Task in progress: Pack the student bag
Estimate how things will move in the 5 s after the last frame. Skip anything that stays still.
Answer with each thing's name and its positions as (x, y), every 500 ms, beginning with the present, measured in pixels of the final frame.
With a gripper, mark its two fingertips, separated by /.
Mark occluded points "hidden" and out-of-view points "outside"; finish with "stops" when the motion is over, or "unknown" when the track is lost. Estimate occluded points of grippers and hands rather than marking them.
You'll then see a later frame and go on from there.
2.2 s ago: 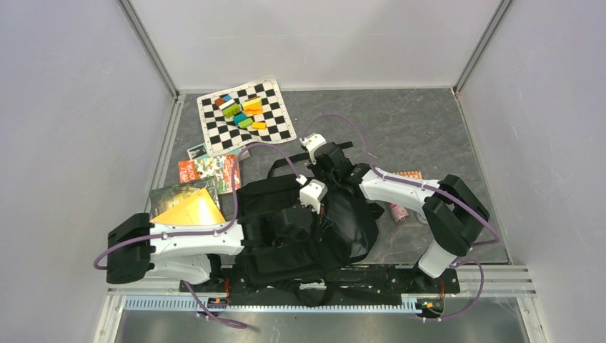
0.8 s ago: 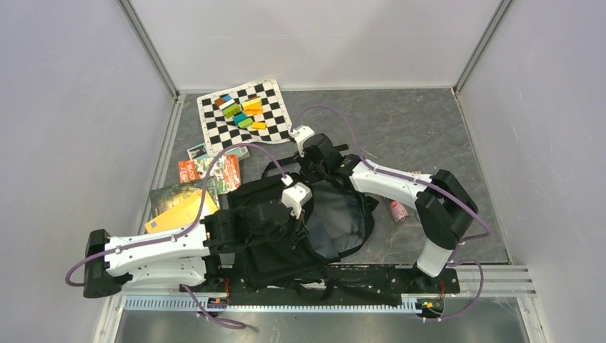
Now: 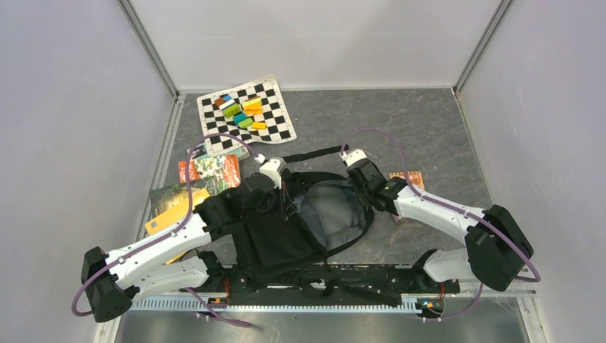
black backpack with grey lining: (300, 226) (310, 197) (308, 205) stops
robot's left gripper: (295, 207)/(295, 207) (269, 187)/(269, 187) (269, 203)/(276, 201) (256, 192)/(280, 189) (249, 182)/(273, 178) (213, 167)/(237, 155) (172, 188)/(190, 167) (163, 197)/(182, 175) (168, 196)/(186, 175) stops
robot's right gripper: (365, 193)/(371, 189) (388, 196)/(388, 196) (375, 213)/(389, 208) (363, 202)/(388, 193) (336, 205)/(358, 193) (331, 205)/(353, 191) (290, 196)/(309, 177) (218, 213)/(231, 195) (214, 219)/(225, 207) (215, 223)/(225, 213) (217, 221)/(219, 220)

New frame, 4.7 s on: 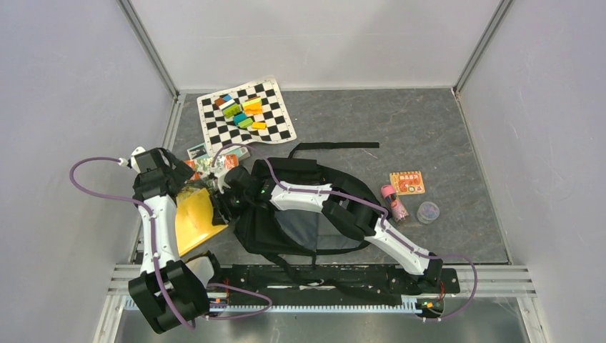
yellow book: (187, 225) (181, 223) (204, 193) (230, 180) (230, 181) (227, 183) (222, 188) (222, 189) (226, 182) (250, 153) (332, 138)
dark green and gold book: (186, 205) (185, 207) (184, 208) (184, 208) (184, 208) (184, 209) (183, 209) (183, 209) (173, 221) (171, 228) (170, 229)
robot's left gripper: (169, 194)/(187, 173) (169, 193)/(187, 172) (170, 165)/(191, 147) (193, 154)/(217, 143) (205, 165)/(227, 155) (203, 163)/(224, 151) (206, 161)/(216, 156) (204, 163)/(212, 158) (188, 171)/(210, 158) (187, 160)/(213, 150) (240, 195)/(262, 193)
robot's right gripper: (214, 223)/(222, 216) (216, 219)/(216, 219) (229, 186)/(229, 186) (249, 172)/(249, 172) (244, 173)/(244, 173) (241, 176)/(241, 176) (227, 184)/(232, 177) (214, 188)/(225, 175) (225, 181)/(226, 180) (257, 157)/(259, 155) (355, 139)/(358, 139)

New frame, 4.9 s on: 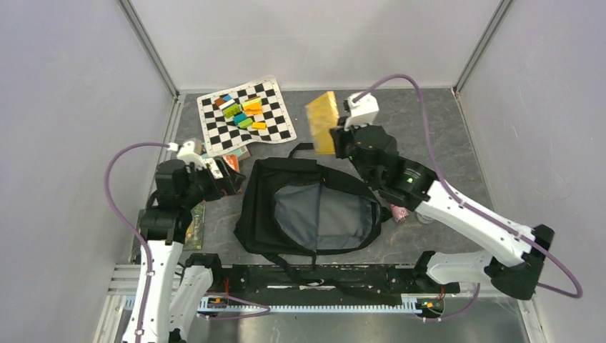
black backpack with grey lining: (309, 206) (309, 206) (309, 206) (306, 205) (304, 204) (302, 204) stops
yellow book: (323, 122) (352, 174) (352, 201) (345, 203) (338, 205) (332, 203) (326, 202) (325, 209) stops
robot's left gripper: (221, 181)/(244, 176) (266, 207)/(285, 206) (280, 208)/(281, 207) (285, 198)/(285, 198) (290, 190)/(290, 190) (291, 188)/(291, 188) (291, 188)/(291, 188) (274, 192)/(274, 192) (266, 200)/(266, 200) stops
robot's right gripper: (332, 128)/(334, 128) (364, 174)/(366, 174) (365, 200)/(367, 200) (362, 205)/(363, 206) (353, 207)/(354, 207) (345, 204)/(346, 204) (331, 206)/(333, 206) (327, 215)/(337, 216) (330, 217)/(347, 215) (332, 205)/(358, 204) (336, 186)/(360, 190)

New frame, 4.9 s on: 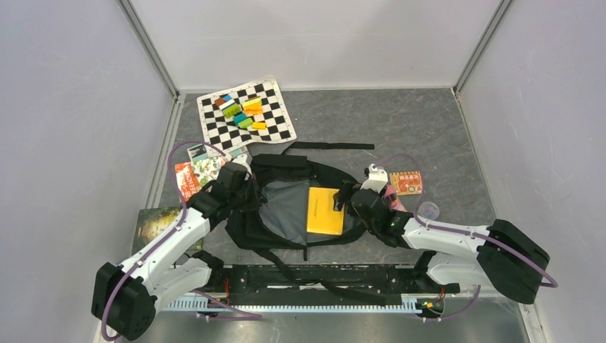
robot's left gripper: (265, 200)/(265, 200) (265, 200)/(265, 200) (265, 200)/(265, 200) (264, 200)/(264, 200) (264, 200)/(264, 200) (262, 199)/(262, 199) (248, 202)/(271, 198) (239, 187)/(264, 184) (188, 177)/(211, 162) (171, 173)/(190, 157) (180, 175)/(197, 160)
robot's right gripper: (336, 194)/(360, 197) (344, 160)/(366, 167) (341, 179)/(363, 163) (349, 197)/(362, 176) (355, 181)/(355, 181) (358, 170)/(358, 170) (342, 176)/(367, 164) (349, 177)/(374, 164) (347, 181)/(372, 167) (342, 185)/(365, 169) (342, 188)/(364, 171)

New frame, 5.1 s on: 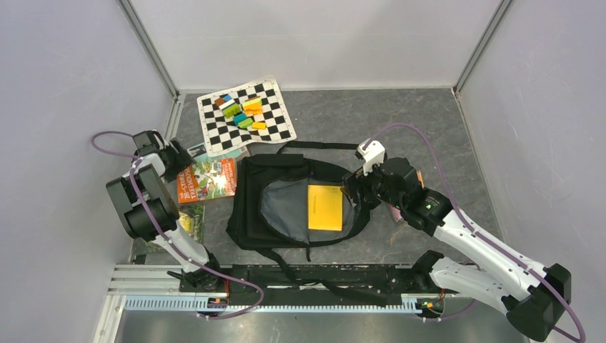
orange Treehouse paperback: (206, 180) (212, 183) (214, 178) (210, 166) (212, 159) (213, 156) (212, 155) (212, 155) (206, 151) (219, 137) (274, 129)
robot's left gripper: (182, 173)/(195, 162) (187, 166)/(187, 166) (190, 150)/(190, 150) (199, 136)/(199, 136) (205, 133)/(214, 132) (186, 179)/(203, 161) (205, 190)/(215, 170) (215, 185)/(220, 169) (215, 168)/(216, 163) (208, 153)/(211, 149) (268, 159)/(270, 159)
robot's right gripper: (341, 188)/(364, 171) (342, 187)/(364, 171) (329, 187)/(349, 169) (307, 180)/(323, 158) (277, 186)/(288, 159) (278, 198)/(290, 172) (290, 194)/(305, 166) (294, 194)/(309, 167) (296, 196)/(311, 169) (302, 187)/(323, 167) (303, 182)/(321, 173)

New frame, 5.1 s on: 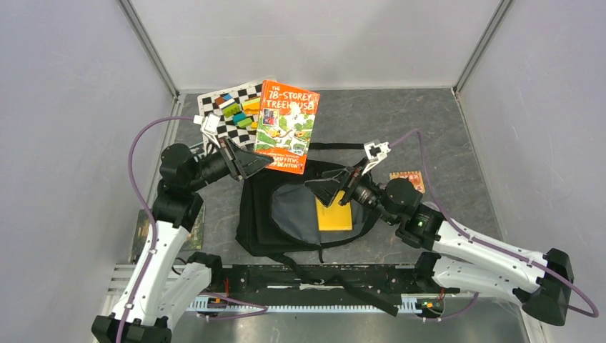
black backpack with grey lining: (306, 206) (306, 206) (306, 206) (306, 206) (305, 205) (302, 204) (298, 203) (293, 202) stops
yellow book: (333, 208) (333, 208) (333, 208) (333, 208) (333, 208) (329, 208) (325, 208) hidden hidden hidden (318, 208)
orange Treehouse paperback: (287, 127) (295, 130) (296, 135) (313, 147) (341, 189) (341, 205) (335, 210) (324, 206) (317, 204) (309, 203) (301, 203)
robot's left gripper: (270, 157)/(273, 158) (275, 162)/(276, 164) (275, 166)/(275, 169) (267, 168)/(280, 173) (262, 206)/(280, 202) (285, 207)/(285, 207) (288, 201)/(288, 201) stops
robot's right gripper: (305, 182)/(321, 173) (287, 178)/(299, 165) (291, 166)/(300, 151) (316, 158)/(321, 156) (343, 207)/(348, 206) (345, 224)/(351, 223) (334, 223)/(339, 223) (320, 216)/(325, 216) (320, 215)/(338, 214) (320, 212)/(327, 211) (307, 208)/(313, 207)

